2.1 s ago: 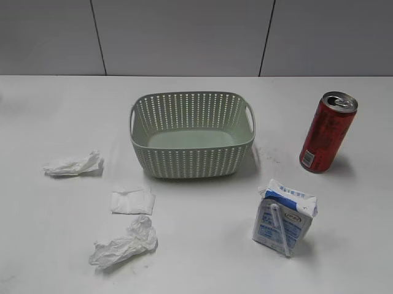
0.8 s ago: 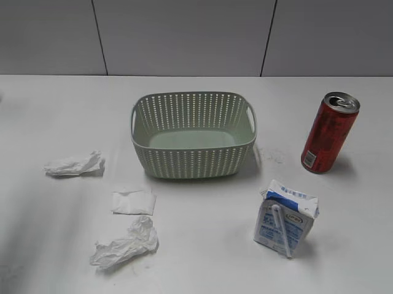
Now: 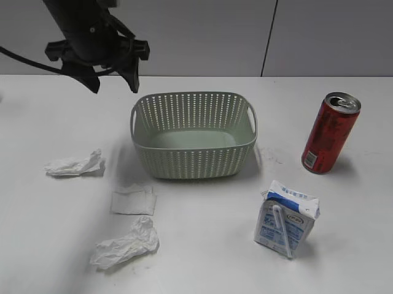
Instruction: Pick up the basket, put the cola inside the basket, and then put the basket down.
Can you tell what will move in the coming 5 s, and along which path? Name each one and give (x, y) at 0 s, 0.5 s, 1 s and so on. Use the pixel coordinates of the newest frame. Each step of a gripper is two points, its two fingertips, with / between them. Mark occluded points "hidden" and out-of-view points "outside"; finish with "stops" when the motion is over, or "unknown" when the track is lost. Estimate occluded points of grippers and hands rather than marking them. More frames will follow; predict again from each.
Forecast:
green plastic basket: (194, 135) (194, 135) (194, 135) (194, 135) (189, 136) (183, 115) (169, 130) (162, 140) (165, 134) (168, 128) (169, 127)
robot's left gripper: (101, 90)/(135, 91) (122, 118)/(153, 117) (125, 132)/(155, 132) (130, 137)/(151, 137) (141, 138)/(141, 138) (130, 109)/(130, 109) (106, 140)/(107, 140) (106, 138)/(106, 138) (109, 134)/(109, 134) (113, 131)/(113, 131) (114, 130)/(114, 130)
robot's right gripper: outside outside outside outside outside outside outside outside (360, 80)/outside (338, 95)/(378, 96) (331, 97)/(371, 98)

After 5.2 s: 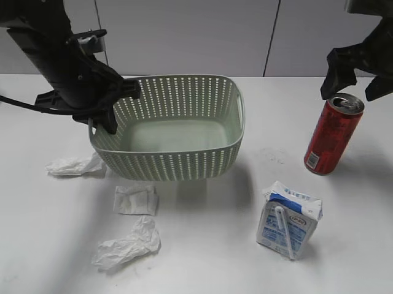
green plastic basket: (169, 127) (169, 127) (169, 124) (173, 125) (180, 131) (187, 136) (186, 136) (185, 138) (190, 138) (195, 137) (199, 137)
red cola can: (332, 133) (332, 133) (332, 134) (314, 122) (271, 92) (229, 62) (224, 111) (223, 128) (226, 127) (229, 126) (232, 125)
robot's left gripper: (114, 130)/(114, 129) (114, 129)/(114, 129) (115, 126)/(115, 126) (115, 126)/(115, 126) (118, 125)/(118, 125) (133, 130)/(133, 130) (133, 129)/(133, 129) (132, 130)/(132, 130) (130, 131)/(130, 131) (142, 127)/(143, 127) (142, 137)/(167, 134)
robot's right gripper: (327, 95)/(366, 97) (320, 108)/(356, 110) (319, 125)/(352, 126) (324, 124)/(352, 126) (314, 57)/(344, 52) (216, 49)/(244, 37) (211, 112)/(235, 99) (202, 95)/(234, 80) (267, 24)/(303, 16) outside outside

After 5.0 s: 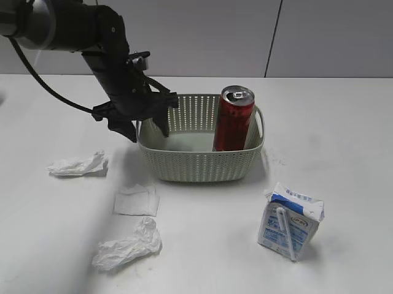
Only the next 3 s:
robot's left gripper: (141, 138)/(169, 134) (97, 96)/(137, 90) outside/(11, 19) outside outside stops

